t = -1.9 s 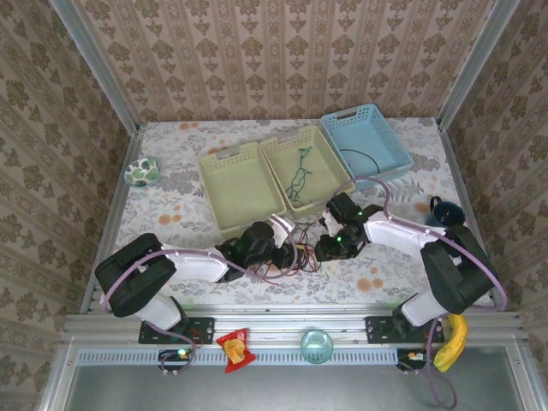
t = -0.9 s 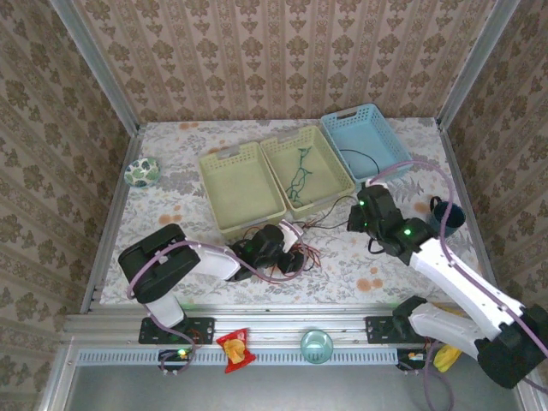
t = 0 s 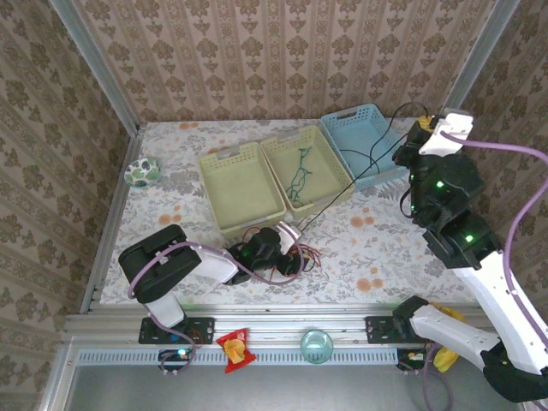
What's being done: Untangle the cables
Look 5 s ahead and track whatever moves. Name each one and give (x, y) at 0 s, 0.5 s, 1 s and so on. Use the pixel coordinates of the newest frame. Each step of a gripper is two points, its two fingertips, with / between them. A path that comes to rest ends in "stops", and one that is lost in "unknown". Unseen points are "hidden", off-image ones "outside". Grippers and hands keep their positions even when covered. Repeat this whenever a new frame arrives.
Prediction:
black cable: (368, 163) (334, 129) (334, 107) (327, 119) (322, 134) (319, 158) (312, 171) (315, 167) (314, 168) (317, 167) (319, 167)
robot's left gripper: (293, 243)/(306, 256) (293, 240)/(308, 255) (288, 243)/(304, 258) (289, 243)/(304, 257) (288, 244)/(303, 258) (288, 244)/(303, 258) (287, 244)/(303, 258) (287, 244)/(303, 258) (281, 245)/(297, 259) (265, 234)/(282, 246) (230, 213)/(251, 219)
robot's right gripper: (425, 119)/(425, 119) (377, 51)/(377, 51) outside outside (364, 33)/(364, 33) (336, 55)/(336, 55) (351, 88)/(351, 88) (371, 125)/(383, 122) (331, 155)/(346, 152) (283, 212)/(295, 207) (278, 232)/(291, 226)

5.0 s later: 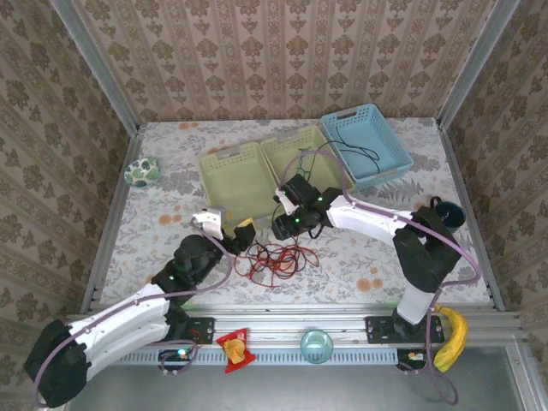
black cable: (319, 167) (320, 166) (325, 164) (334, 161) (358, 135) (371, 128) (364, 141) (361, 147) stops
robot's left gripper: (230, 213)/(251, 219) (226, 217)/(248, 221) (253, 221)/(273, 230) (277, 235)/(293, 247) (282, 235)/(298, 247) (282, 235)/(299, 248) (282, 235)/(298, 247) (281, 234)/(298, 246) (275, 228)/(293, 240) (258, 227)/(277, 236) (258, 233)/(276, 243)
robot's right gripper: (278, 232)/(291, 227) (282, 241)/(292, 236) (293, 218)/(293, 218) (317, 176)/(317, 176) (353, 119)/(353, 119) (378, 112)/(378, 112) (358, 141)/(358, 141) (351, 148)/(363, 151) (305, 225)/(317, 221) (294, 241)/(304, 236) (291, 235)/(291, 235)

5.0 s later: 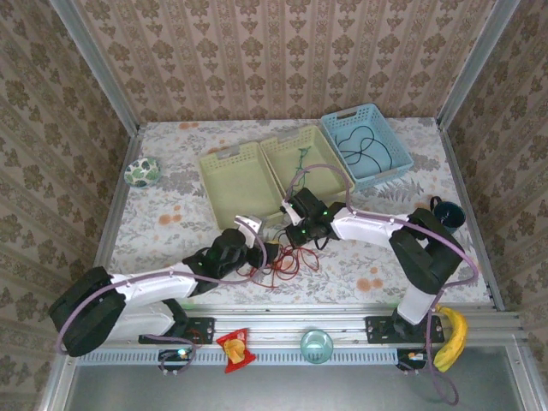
black cable: (277, 250) (286, 225) (306, 187) (366, 137) (372, 95) (336, 72) (341, 61) (328, 75) (304, 98) (318, 107) (330, 117)
red cable: (272, 260) (275, 260) (277, 257) (279, 252) stops
tangle of red cables: (286, 261) (287, 261) (289, 259) (292, 253) stops
robot's left gripper: (258, 233)/(276, 242) (261, 241)/(279, 250) (265, 244)/(283, 254) (263, 241)/(286, 254) (260, 242)/(283, 255) (262, 242)/(285, 254) (264, 242)/(286, 255) (267, 242)/(289, 255) stops
robot's right gripper: (292, 236)/(292, 236) (301, 203)/(301, 203) (343, 148)/(343, 148) (411, 78)/(411, 78) (446, 17)/(446, 17) (365, 12)/(365, 12) (390, 3)/(390, 3) (365, 13)/(365, 13) (363, 22)/(363, 22) (349, 43)/(349, 43) (335, 55)/(335, 55)

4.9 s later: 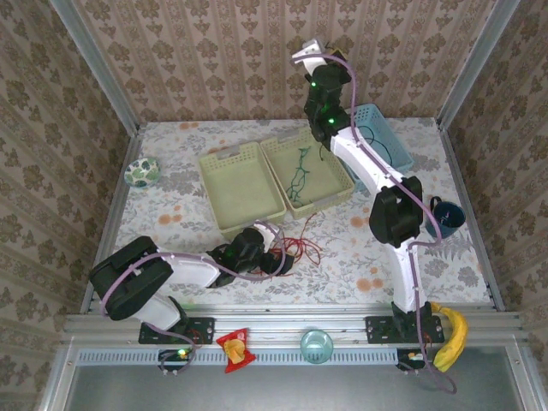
black cable: (330, 116) (332, 126) (346, 146) (359, 155) (365, 158) (366, 158) (366, 158) (367, 159) (367, 159) (371, 159) (374, 157)
blue plastic basket: (366, 146) (366, 146) (366, 146) (366, 146) (366, 146) (366, 146) (366, 146) (366, 148) (366, 149) (372, 149) (378, 150)
pale green plastic basket: (307, 171) (307, 171) (307, 171) (307, 171) (307, 171) (307, 171) (307, 171) (307, 171) (307, 171) (314, 171) (320, 171)
green cable: (299, 176) (299, 176) (299, 176) (299, 176) (299, 176) (299, 176) (299, 176) (299, 176) (300, 176) (306, 176) (311, 176)
short black cable: hidden hidden (363, 157) (363, 157) hidden hidden hidden hidden hidden (369, 161) (374, 161)
robot's left gripper: (269, 242)/(291, 256) (269, 242)/(292, 255) (269, 241)/(291, 255) (269, 236)/(291, 249) (269, 232)/(291, 243) stops
robot's right gripper: (337, 51)/(337, 51) (329, 72)/(329, 72) (369, 132)/(369, 132) (371, 145)/(384, 145) (347, 149)/(360, 151) (338, 153)/(346, 153) (339, 153)/(344, 153) (342, 153)/(342, 153) (356, 146)/(356, 146) (396, 156)/(396, 156) (376, 143)/(376, 143)

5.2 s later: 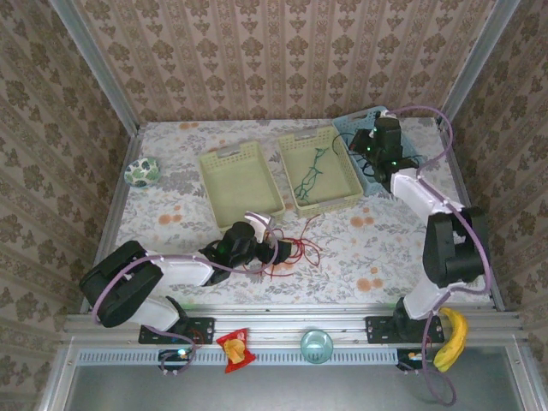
black cable: (373, 155) (377, 143) (376, 147) (376, 153) (375, 158) stops
red cable: (276, 251) (276, 251) (274, 251) (272, 251) (270, 250) (269, 236) (268, 223) (274, 211) (280, 203) (267, 212) (254, 205)
tangle of red cables: (294, 250) (294, 250) (293, 251) (291, 251) (290, 251) (292, 249) (293, 246) (296, 252) (298, 260) (289, 264) (294, 263)
robot's left gripper: (267, 232)/(289, 242) (267, 232)/(289, 243) (264, 228)/(288, 238) (250, 225)/(276, 232) (225, 241)/(245, 241) (238, 246)/(244, 246) (251, 196)/(251, 196) (272, 173)/(272, 173) (275, 161)/(275, 162) (271, 177)/(271, 178) (234, 170)/(234, 170)
robot's right gripper: (361, 134)/(361, 134) (386, 112)/(386, 112) (379, 141)/(390, 148) (309, 204)/(321, 202) (302, 227)/(313, 223) (303, 224)/(313, 221) (321, 216)/(331, 214) (328, 213)/(338, 212) (309, 221)/(320, 217) (288, 260)/(299, 252) (295, 253)/(299, 250)

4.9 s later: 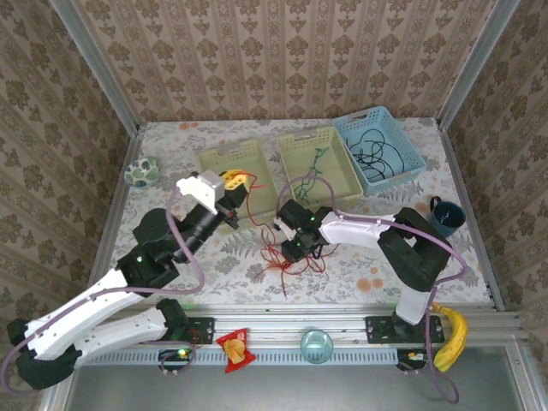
red cable: (256, 208) (241, 188) (227, 168) (212, 147) (234, 196) (238, 199) stops
tangle of red cables: (292, 264) (305, 258) (317, 253) (330, 247) (330, 247) (330, 247) (330, 247) (331, 249) stops
robot's left gripper: (244, 172)/(245, 173) (165, 155)/(166, 155) (151, 134)/(152, 134) (179, 109)/(179, 109) (225, 170)/(236, 169) (237, 170)/(267, 175) (295, 225)/(313, 238) (311, 218)/(321, 223) (314, 220)/(319, 223) (314, 222)/(320, 226) (306, 222)/(315, 226)
robot's right gripper: (291, 255)/(296, 251) (317, 240)/(322, 240) (329, 237)/(334, 237) (333, 239)/(338, 239) (332, 237)/(339, 237) (329, 229)/(341, 229) (329, 234)/(340, 234) (331, 234)/(342, 234) stops

